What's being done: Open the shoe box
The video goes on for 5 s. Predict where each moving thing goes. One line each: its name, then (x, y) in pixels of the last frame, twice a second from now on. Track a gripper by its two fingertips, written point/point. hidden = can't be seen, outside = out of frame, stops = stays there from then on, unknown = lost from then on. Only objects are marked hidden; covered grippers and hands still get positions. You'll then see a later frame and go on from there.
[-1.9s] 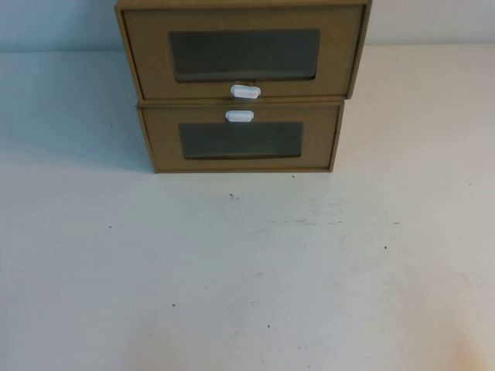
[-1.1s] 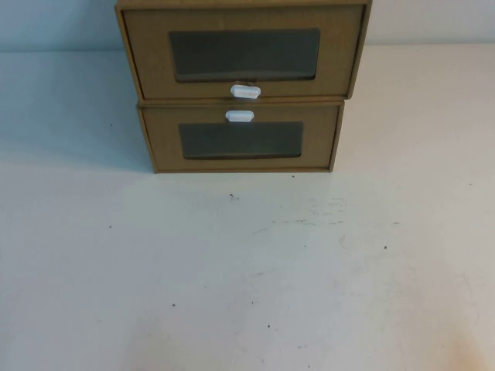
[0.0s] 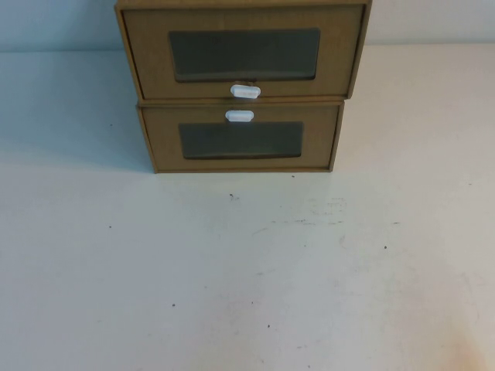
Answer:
left gripper: outside (15, 233)/(18, 294) (35, 59)/(28, 87) outside outside outside outside outside outside outside outside
right gripper: outside outside outside outside outside outside outside outside outside (402, 191)/(422, 213) (317, 167)/(321, 199)

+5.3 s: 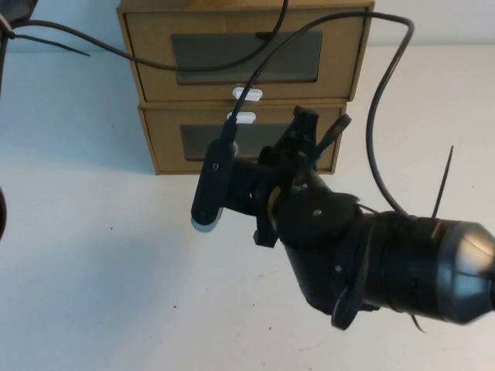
brown cardboard shoe box drawer with window: (246, 56) (247, 58) (247, 63) (247, 64) (247, 64) (247, 64) (246, 63) (245, 63) (244, 65) (244, 71) (245, 78)
right gripper: (266, 152)/(261, 190) (258, 128)/(255, 163) (258, 103)/(254, 139) (250, 107)/(248, 140) (250, 106)/(248, 135) (254, 97)/(251, 125) (251, 94)/(248, 117) (249, 97)/(247, 107) (245, 100)/(244, 107) (247, 113)/(247, 119) (249, 131)/(248, 138)

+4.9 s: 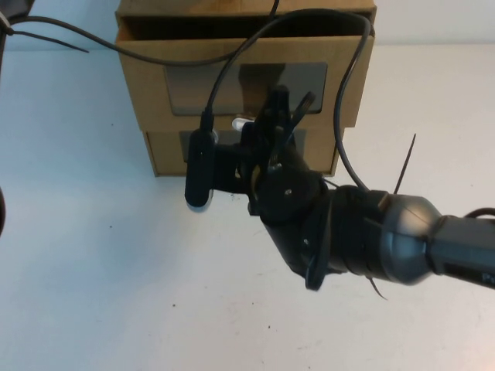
brown cardboard shoe box drawer with window: (245, 75) (244, 92) (244, 98) (244, 107) (244, 116) stops
right gripper: (249, 124)/(248, 131) (251, 161)/(249, 168) (249, 172)/(247, 179) (248, 189)/(247, 196) (246, 207)/(245, 214) (247, 216)/(245, 227) (258, 213)/(253, 241) (285, 212)/(272, 258) (391, 169)/(340, 259) (478, 111)/(493, 133) outside

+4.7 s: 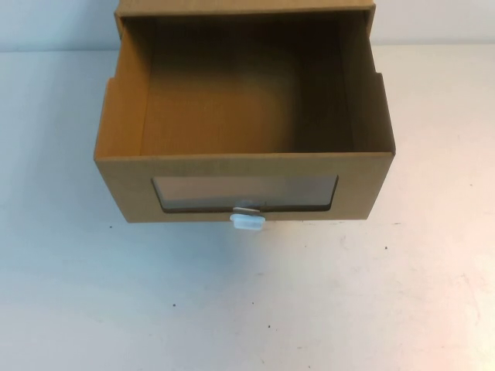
left gripper: outside outside outside outside outside (7, 307)/(19, 311) (7, 307)/(19, 311) (19, 322)/(30, 326) (21, 345)/(31, 349) (18, 349)/(28, 353) outside

